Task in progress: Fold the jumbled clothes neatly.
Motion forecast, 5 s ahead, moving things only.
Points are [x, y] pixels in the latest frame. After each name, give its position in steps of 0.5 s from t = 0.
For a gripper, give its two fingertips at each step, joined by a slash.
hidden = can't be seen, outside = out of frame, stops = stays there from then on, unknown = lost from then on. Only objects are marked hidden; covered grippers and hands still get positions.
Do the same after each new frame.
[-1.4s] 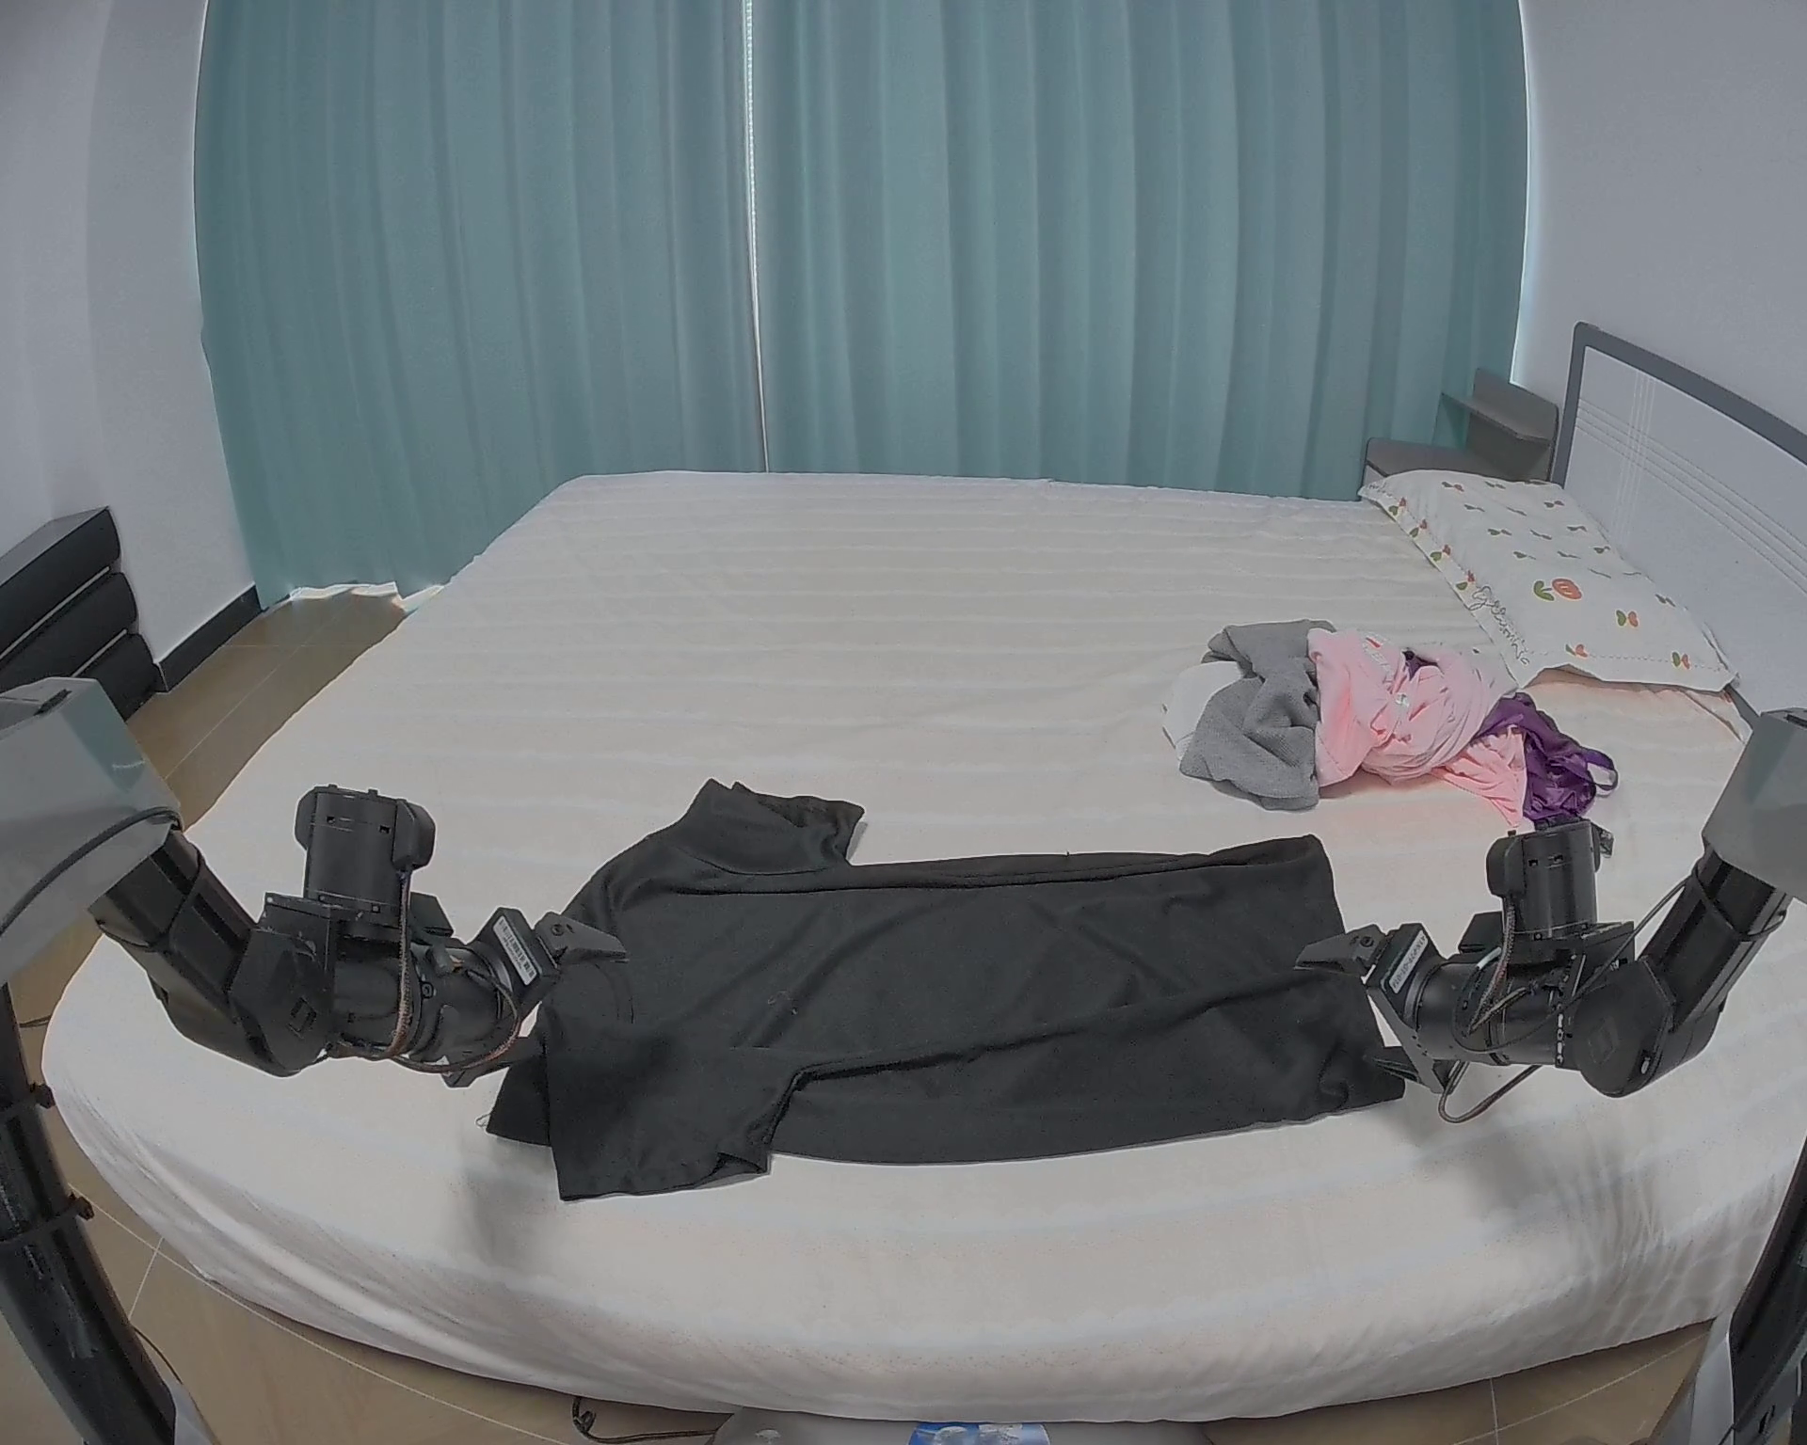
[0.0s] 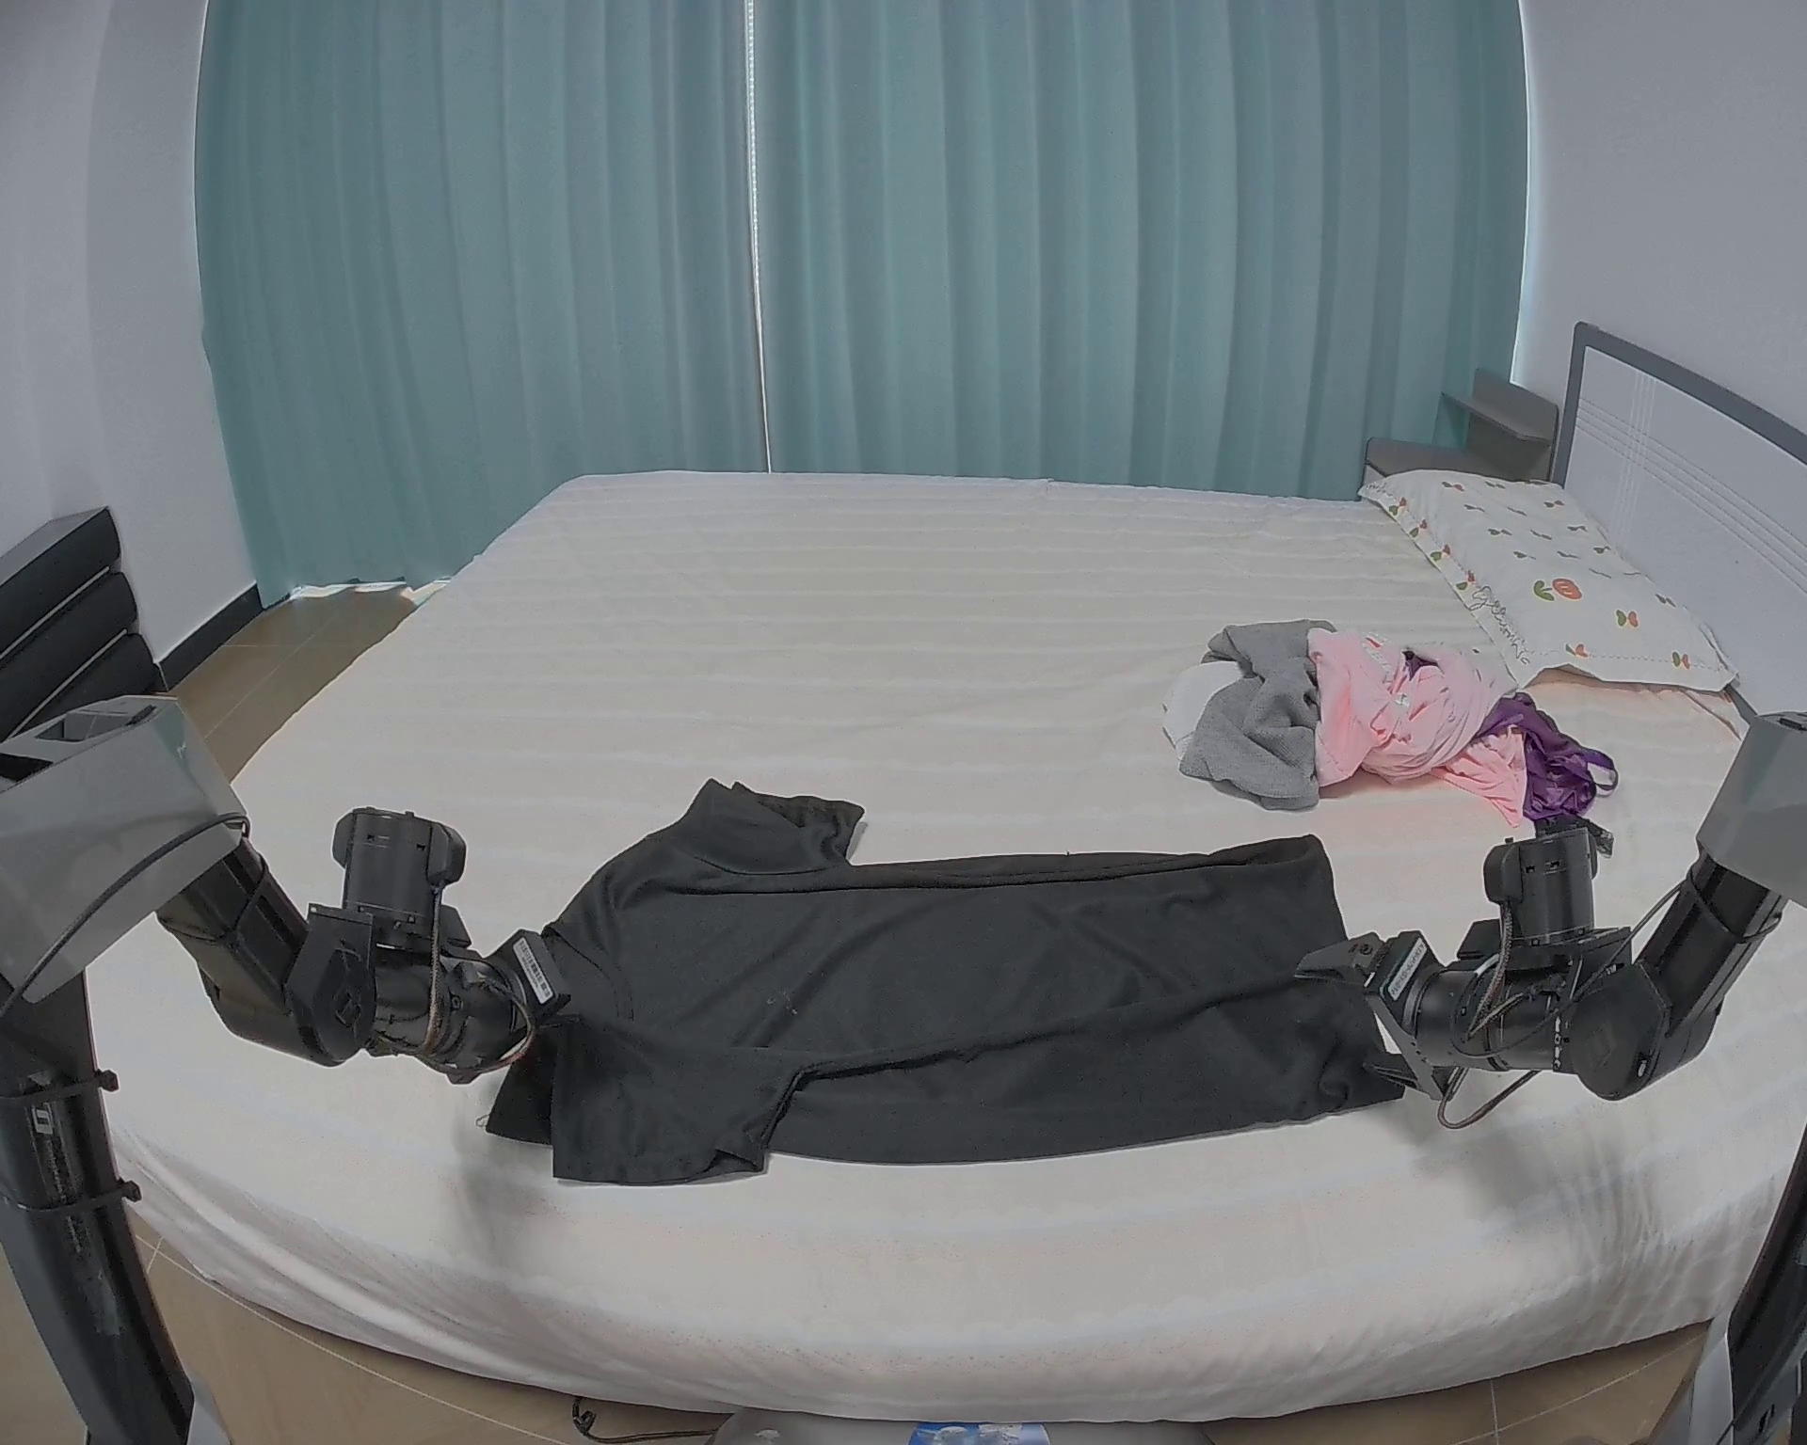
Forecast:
robot's left gripper: [569, 1012]/[574, 1008] [558, 955]/[563, 951] [562, 965]/[567, 961] [539, 997]/[617, 918] [548, 977]/[633, 917] [536, 989]/[623, 938] [566, 980]/[571, 977] [536, 983]/[541, 980] stops
robot's right gripper: [1306, 971]/[1369, 1060] [1303, 971]/[1367, 1061] [1300, 973]/[1365, 1062] [1298, 978]/[1363, 1066] [1292, 981]/[1358, 1069] [1290, 980]/[1355, 1067] [1287, 982]/[1353, 1068] [1276, 931]/[1345, 1012] [1271, 886]/[1345, 948] [1263, 917]/[1338, 968] [1256, 919]/[1329, 968]

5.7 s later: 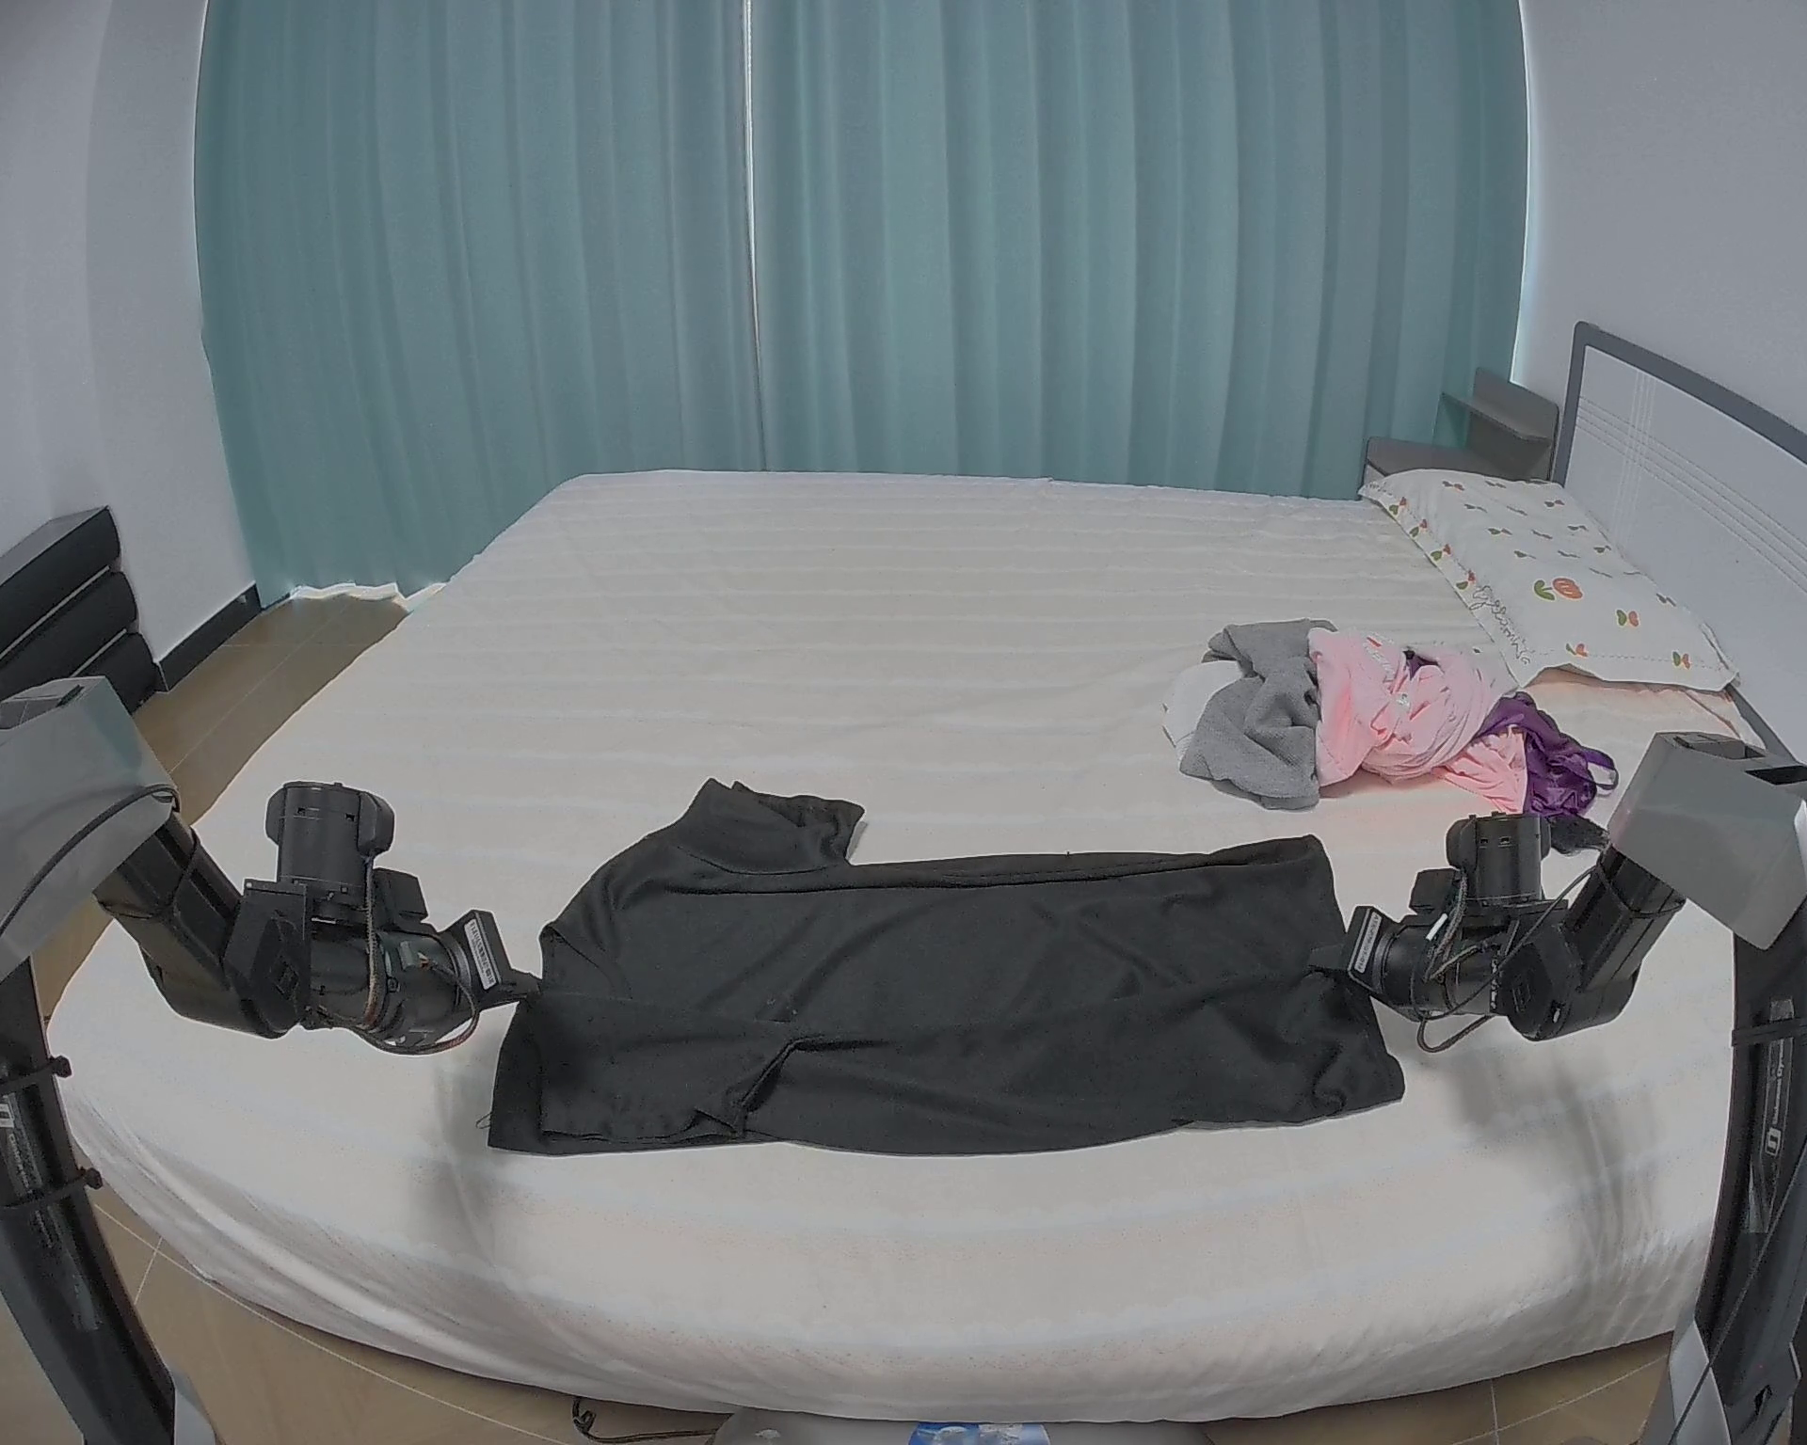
robot's left gripper: [527, 987]/[532, 984] [511, 985]/[516, 982] [479, 1008]/[484, 1004] [456, 1023]/[461, 1020] [452, 1021]/[456, 1017] [448, 1054]/[453, 1050] [444, 1043]/[448, 1039] [476, 999]/[480, 994] [518, 998]/[522, 994] [533, 1014]/[544, 1004] [480, 1046]/[551, 965]
robot's right gripper: [1316, 961]/[1321, 964] [1355, 955]/[1359, 958] [1405, 985]/[1409, 988] [1429, 1015]/[1434, 1017] [1427, 1023]/[1431, 1026] [1438, 1060]/[1442, 1063] [1435, 1046]/[1439, 1049] [1389, 1014]/[1393, 1017] [1348, 991]/[1352, 994] [1335, 999]/[1346, 1007] [1328, 973]/[1393, 1033]

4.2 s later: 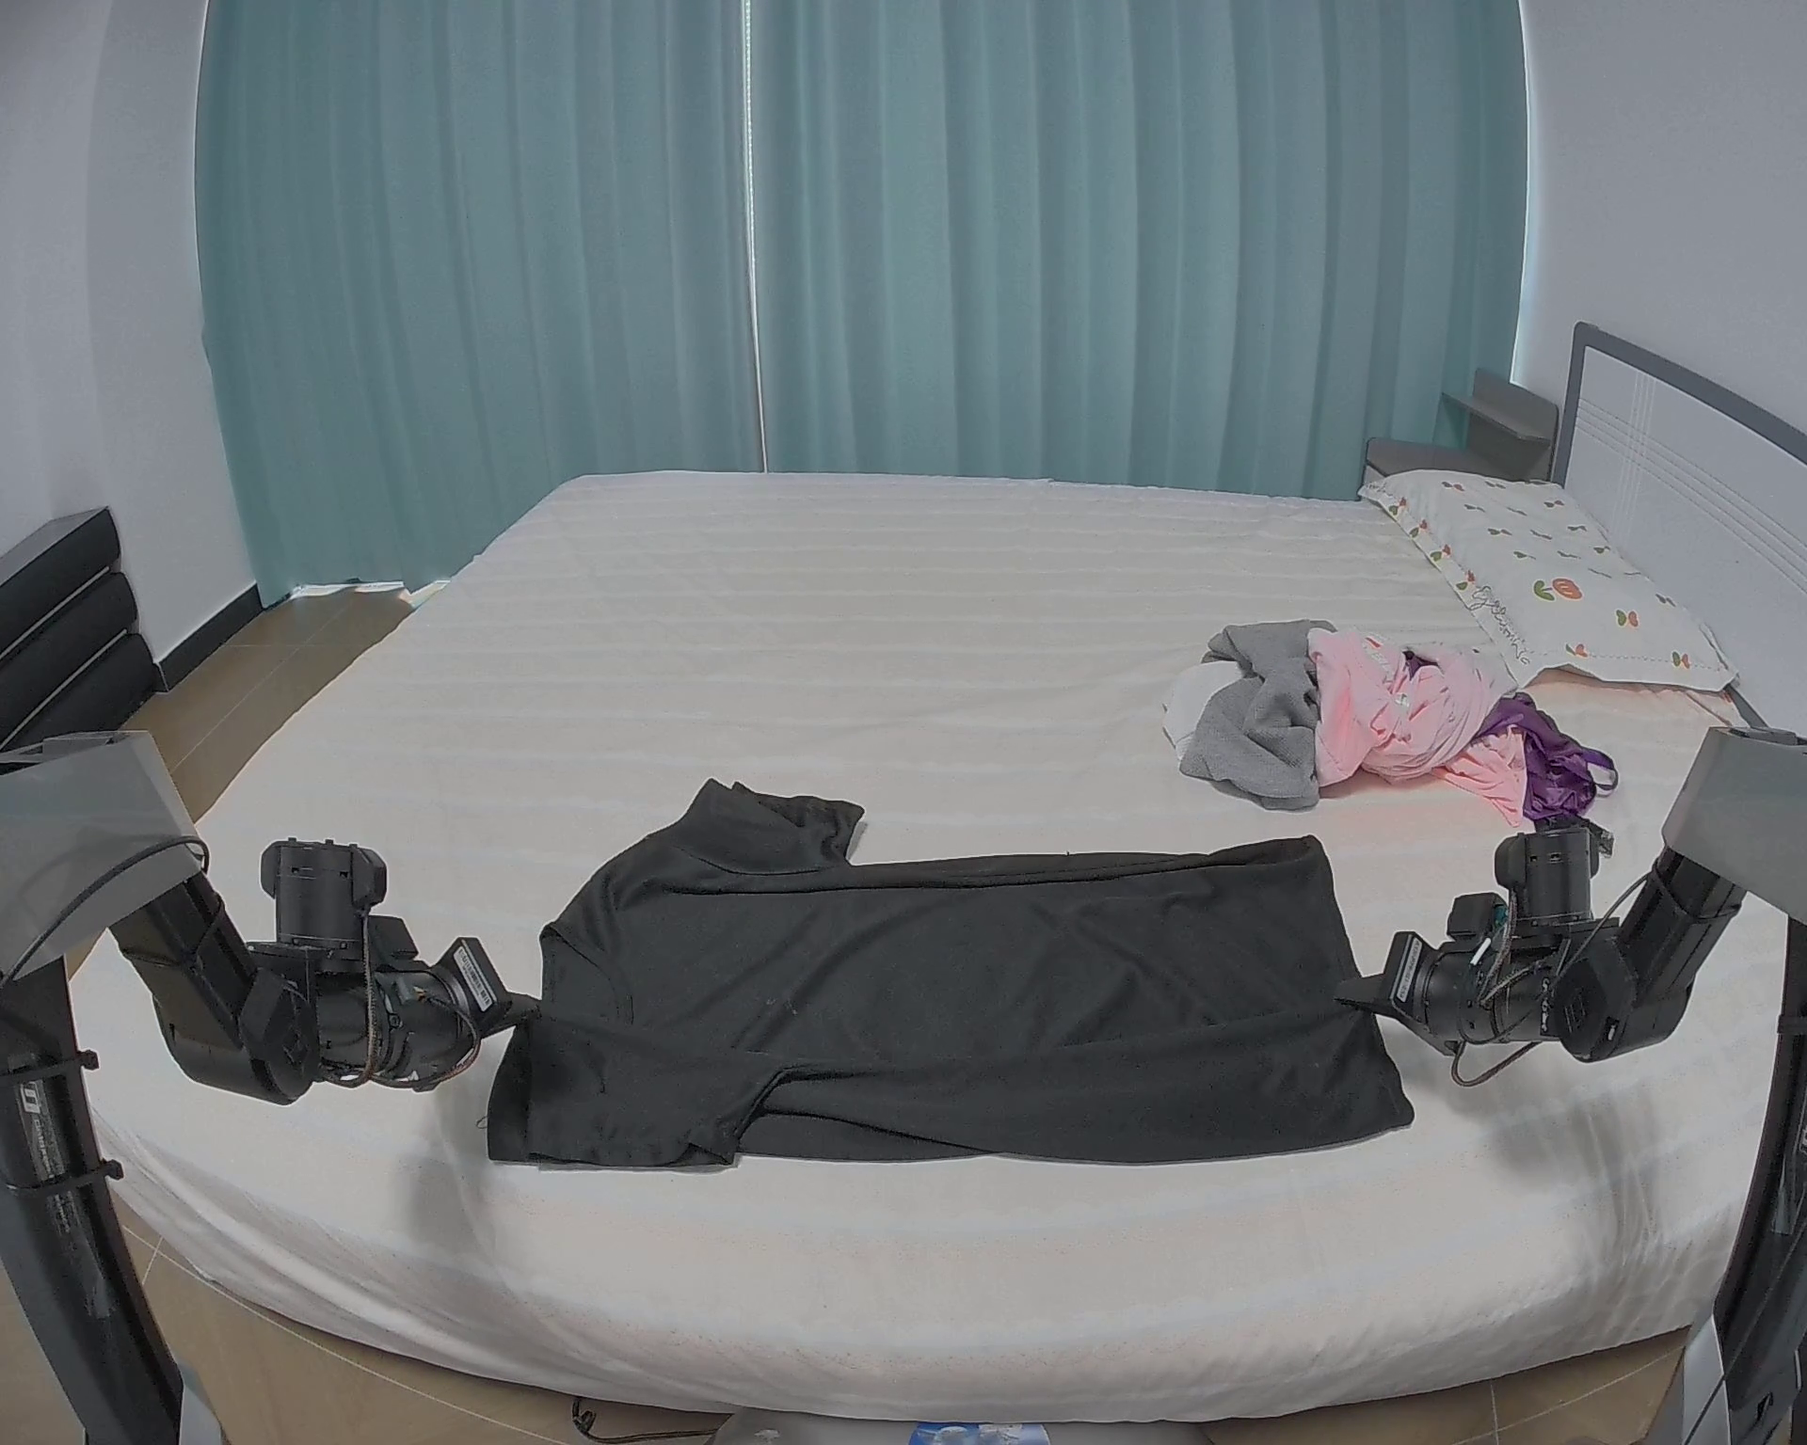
black T-shirt: [943, 999] [943, 997] [943, 995] [943, 993] [946, 966] [946, 962] [946, 962] [950, 958] [952, 957] [949, 955] [946, 970]
robot's left gripper: [528, 1008]/[532, 1004] [509, 1037]/[568, 974] [465, 1079]/[536, 995] [475, 1142]/[547, 1050] [495, 1161]/[565, 1059] [533, 1126]/[608, 1026] [565, 1097]/[606, 1043] [557, 1043]/[562, 1037] [548, 1026]/[552, 1020] [546, 1030]/[550, 1023] [525, 1030]/[529, 1023]
robot's right gripper: [1341, 996]/[1345, 999] [1314, 977]/[1371, 1022] [1340, 973]/[1402, 1043] [1323, 1019]/[1376, 1107] [1310, 1036]/[1370, 1122] [1290, 1044]/[1352, 1130] [1275, 1060]/[1342, 1143] [1250, 1076]/[1323, 1155] [1262, 1049]/[1319, 1113] [1309, 1064]/[1312, 1068] [1337, 1030]/[1340, 1035]

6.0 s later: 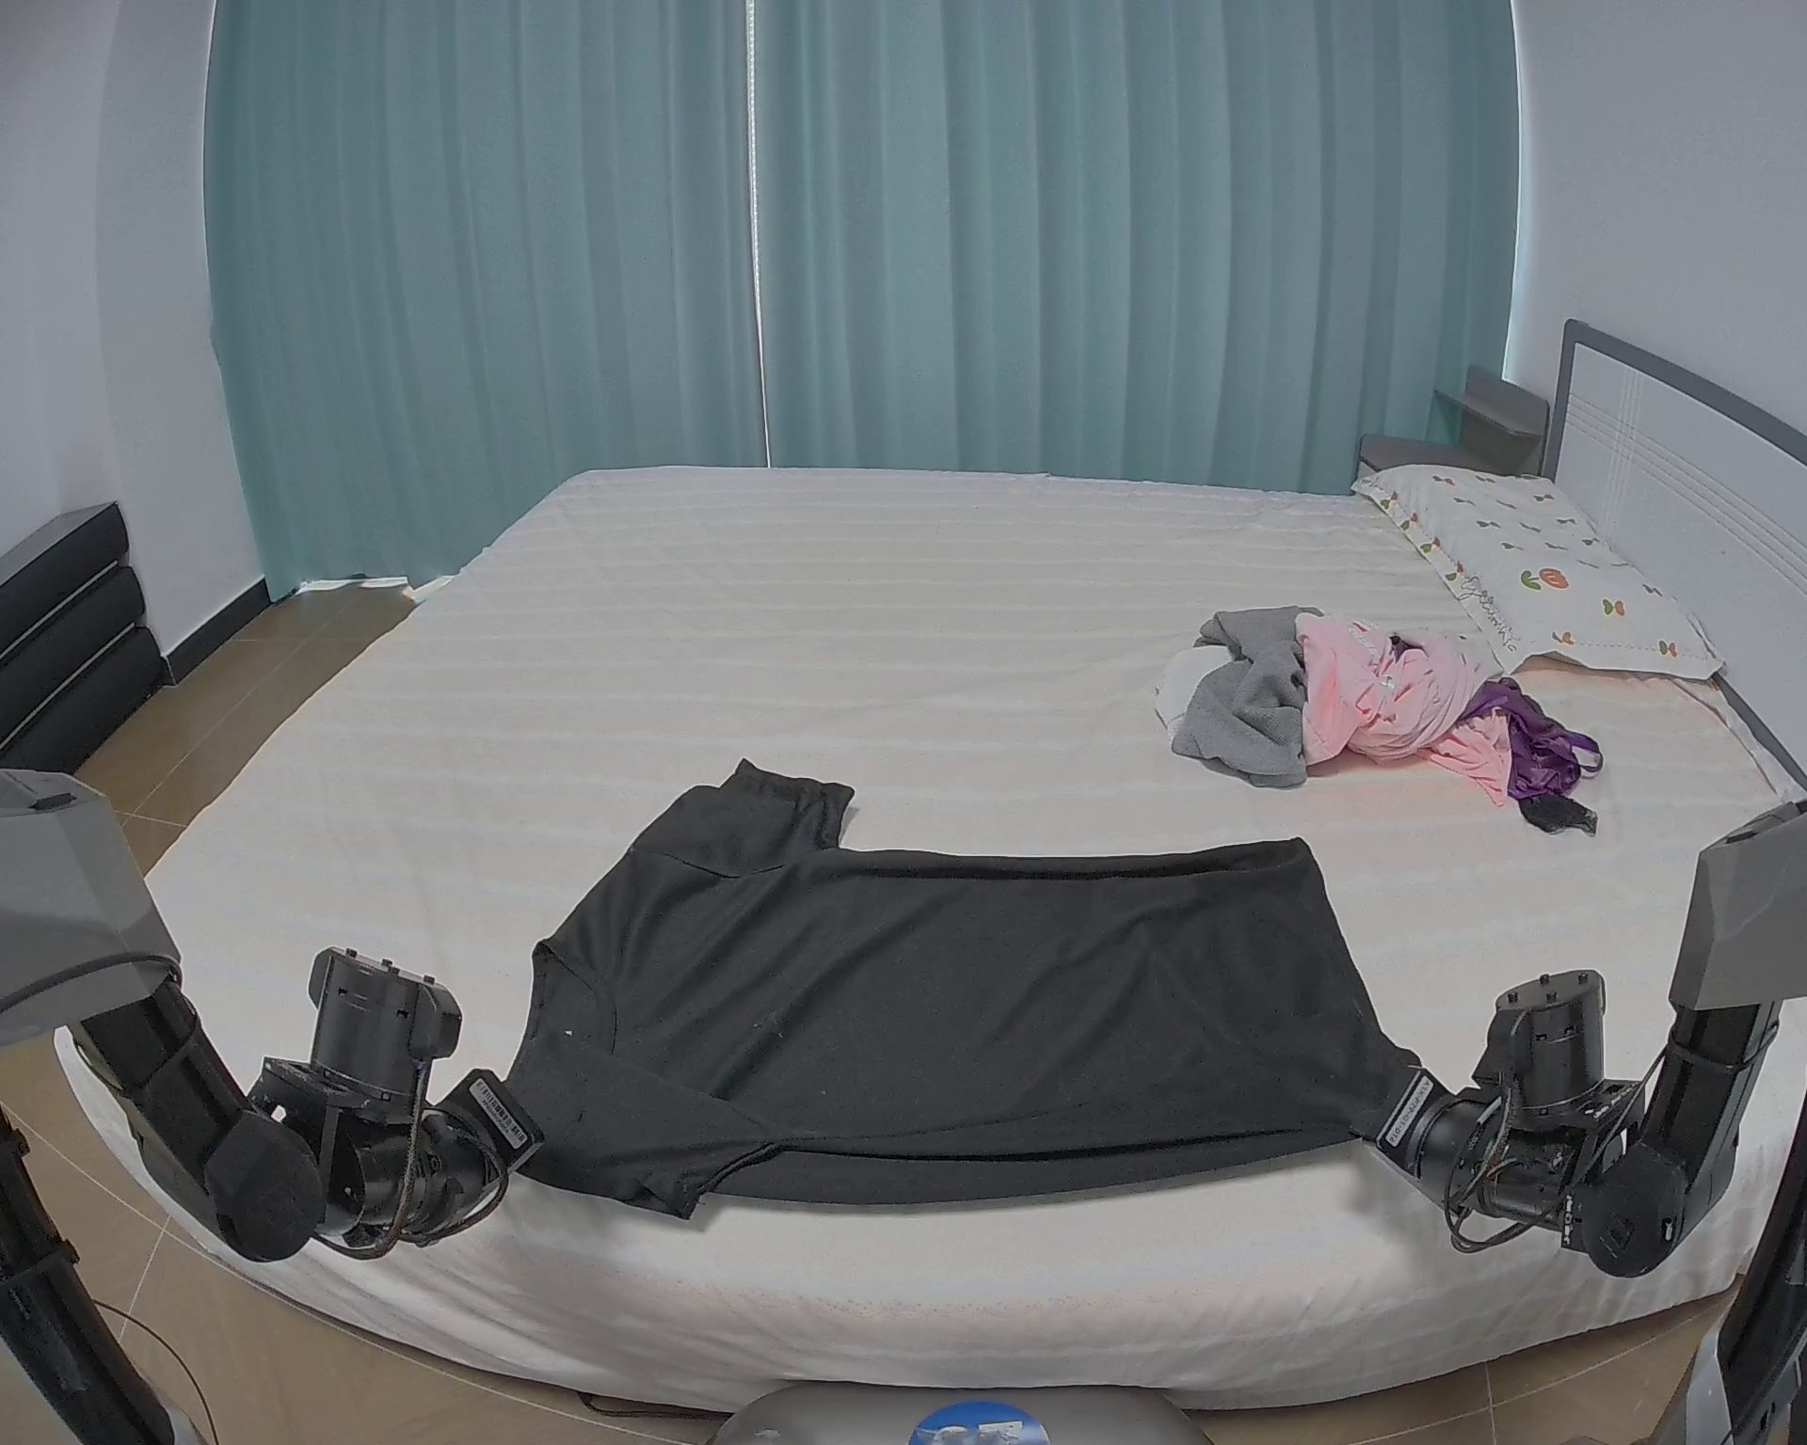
robot's left gripper: [512, 1150]/[518, 1144] [491, 1183]/[562, 1119] [484, 1097]/[567, 998] [521, 1036]/[618, 971] [534, 1039]/[632, 986] [535, 1026]/[540, 1022] [521, 1025]/[527, 1021] [523, 1040]/[528, 1036] [522, 1040]/[527, 1037] [513, 1034]/[518, 1030] [491, 1012]/[496, 1009]
robot's right gripper: [1363, 1122]/[1367, 1125] [1324, 1108]/[1395, 1166] [1382, 993]/[1450, 1069] [1362, 990]/[1426, 1057] [1353, 1016]/[1421, 1075] [1342, 1006]/[1409, 1065] [1308, 1016]/[1372, 1064] [1308, 996]/[1372, 1041] [1302, 1016]/[1361, 1047] [1360, 1020]/[1364, 1022] [1397, 1008]/[1401, 1010]

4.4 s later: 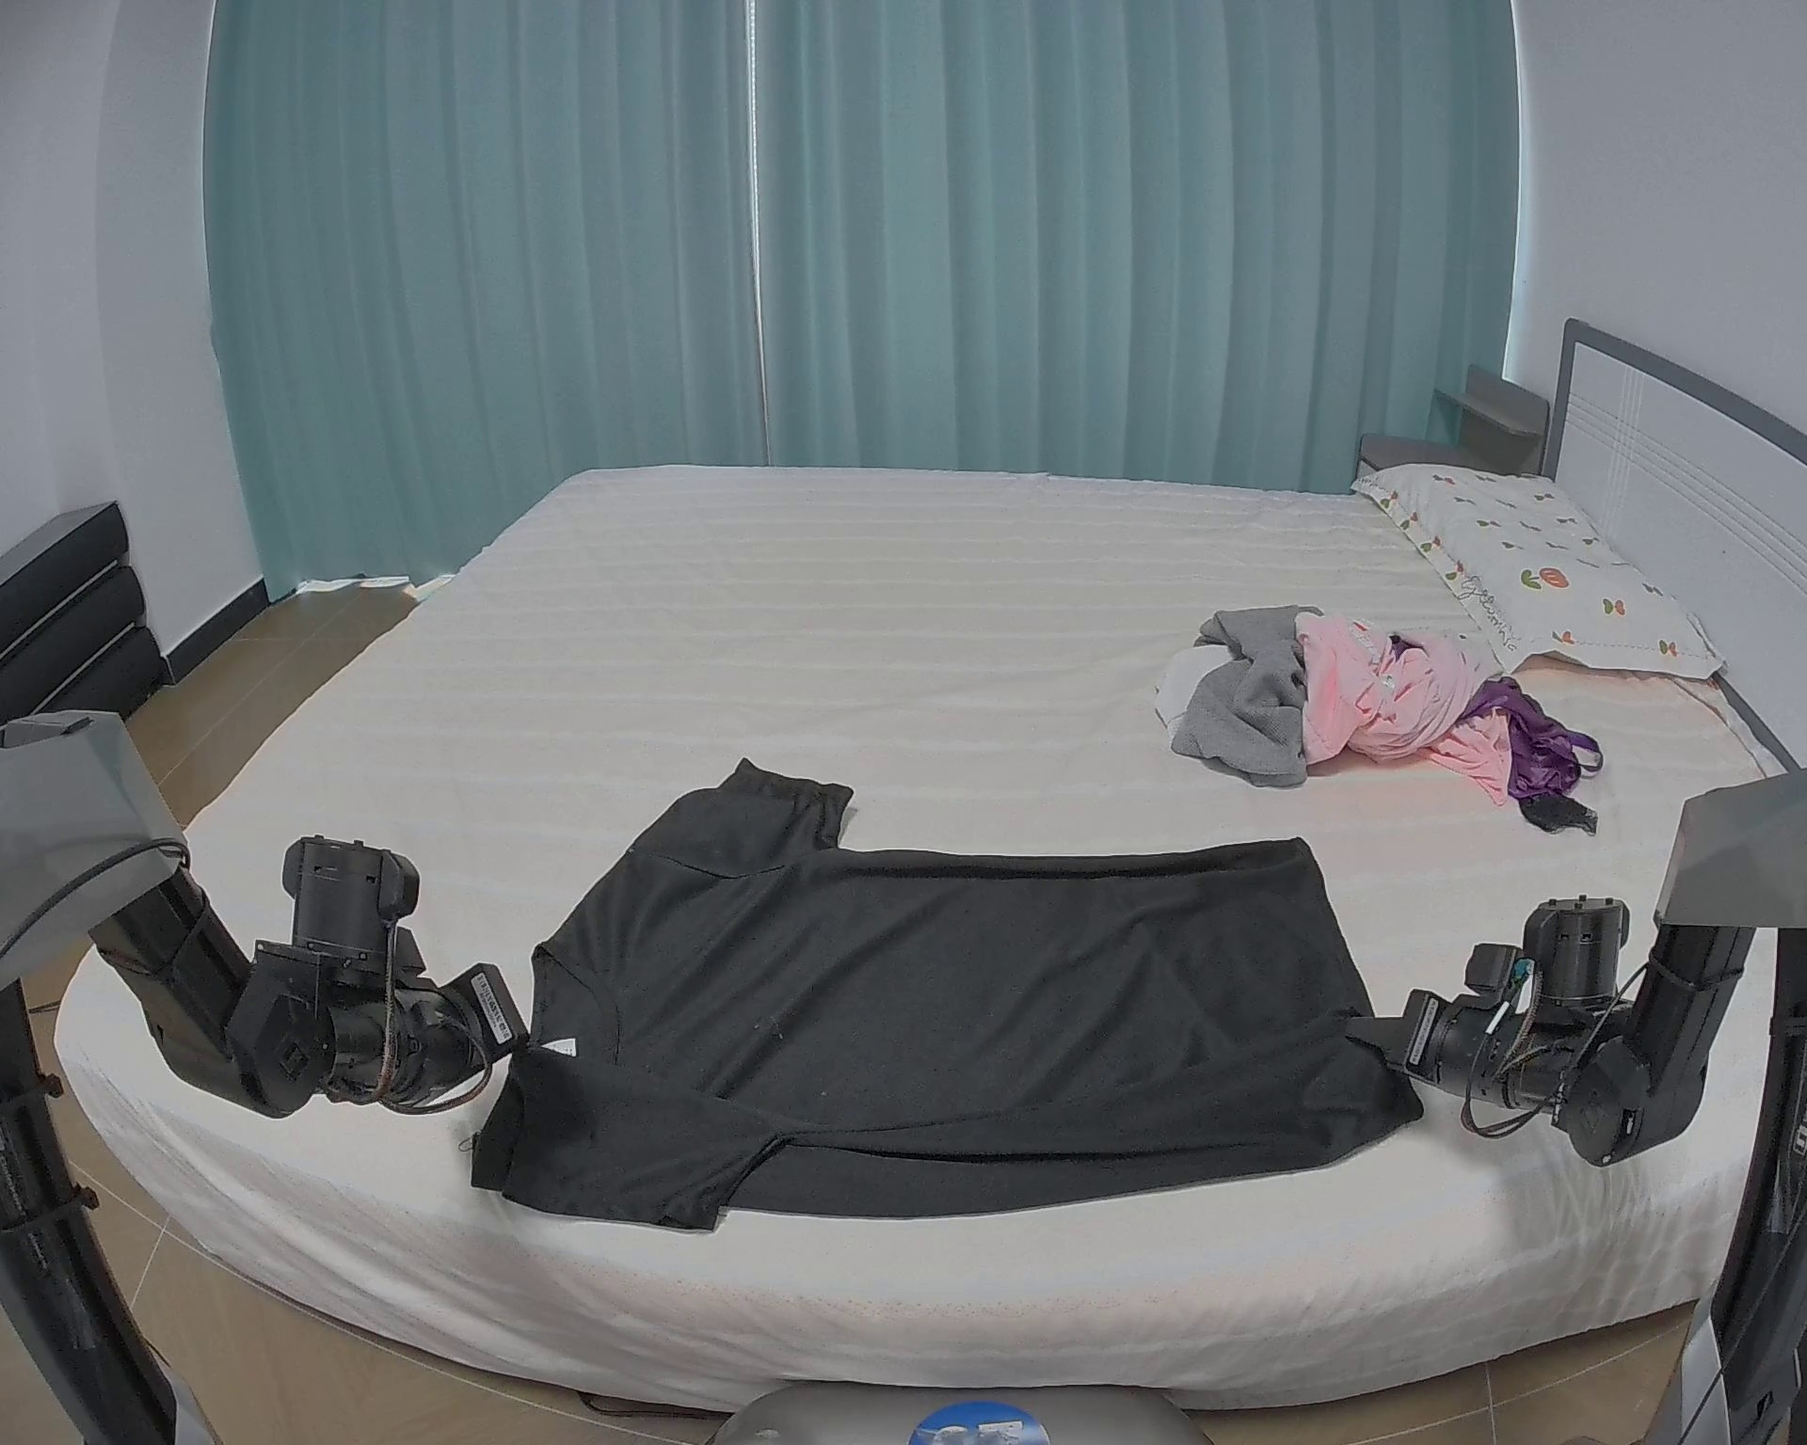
black T-shirt: [935, 1016] [935, 1011] [935, 1009] [935, 1008] [935, 1008] [935, 1008] [918, 1009] [889, 1010] [887, 1019] [885, 1034] [883, 1049]
robot's left gripper: [515, 1036]/[520, 1033] [496, 1014]/[502, 1010] [477, 1008]/[482, 1003] [489, 1003]/[494, 998] [519, 1016]/[524, 1012] [491, 1056]/[558, 995] [450, 1037]/[526, 946] [445, 1025]/[519, 928] [447, 1011]/[515, 908] [446, 1006]/[515, 903] [457, 961]/[525, 858]
robot's right gripper: [1353, 1028]/[1357, 1030] [1390, 1008]/[1393, 1010] [1407, 1004]/[1411, 1006] [1392, 996]/[1395, 998] [1372, 1003]/[1375, 1005] [1343, 994]/[1397, 1025] [1355, 937]/[1408, 1002] [1356, 943]/[1407, 1011] [1350, 952]/[1402, 1020] [1340, 960]/[1393, 1026] [1335, 967]/[1389, 1033]

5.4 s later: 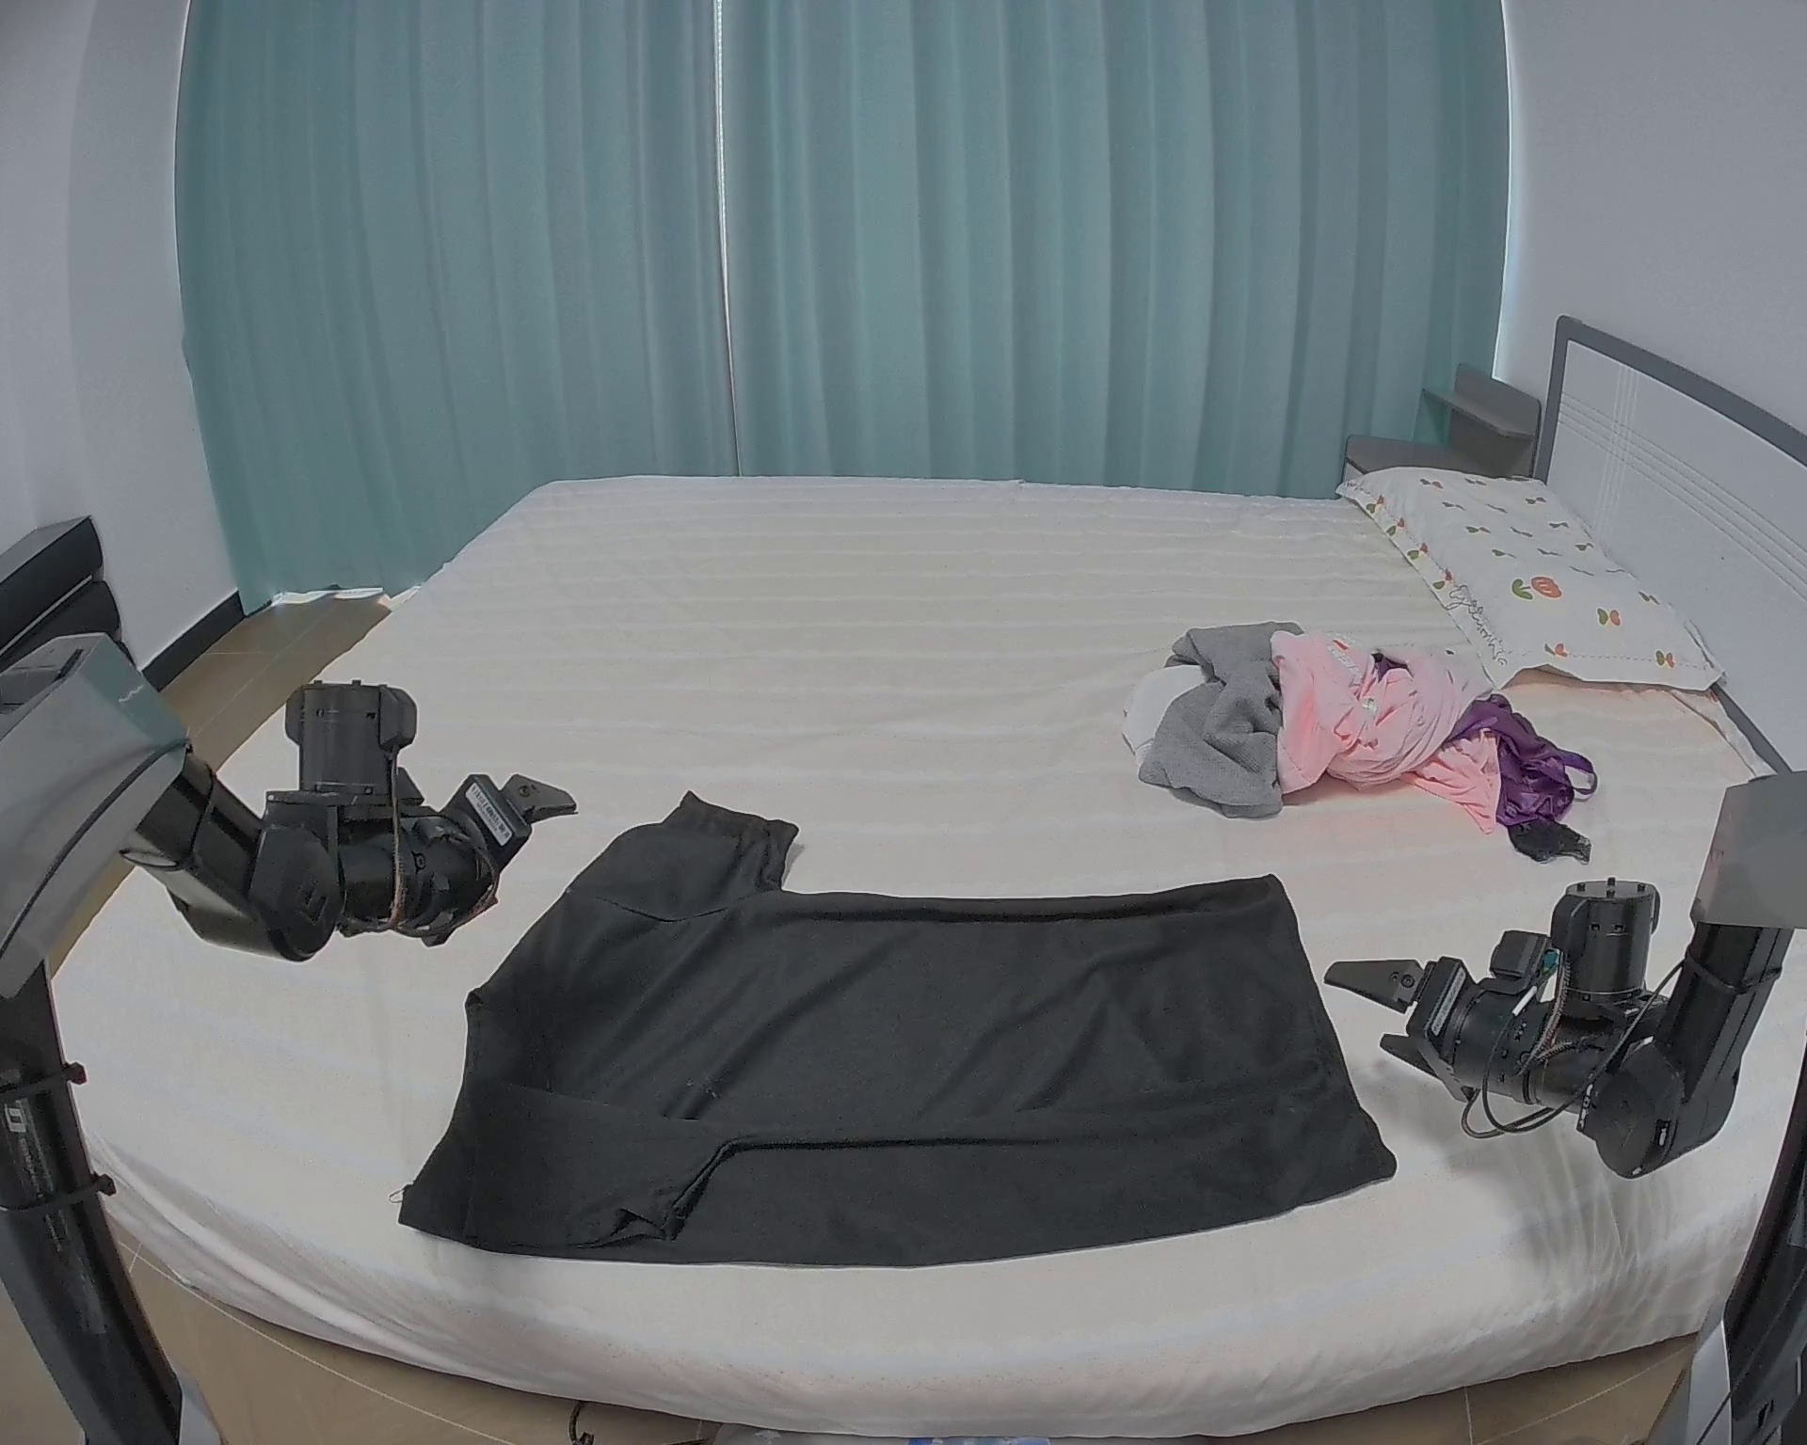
robot's left gripper: [492, 895]/[568, 806] [539, 855]/[623, 795] [556, 883]/[639, 829] [589, 875]/[595, 871] [550, 863]/[555, 859] [556, 869]/[561, 865] [550, 871]/[555, 868] [555, 874]/[560, 870] [553, 872]/[558, 868] [547, 868]/[553, 864] [530, 872]/[535, 868]
robot's right gripper: [1331, 975]/[1385, 1041] [1319, 996]/[1375, 1060] [1312, 1003]/[1368, 1066] [1308, 1002]/[1365, 1066] [1289, 956]/[1348, 1020] [1233, 839]/[1295, 906] [1215, 818]/[1280, 883] [1211, 830]/[1276, 893] [1260, 867]/[1264, 870] [1284, 857]/[1287, 861] [1316, 865]/[1319, 869]

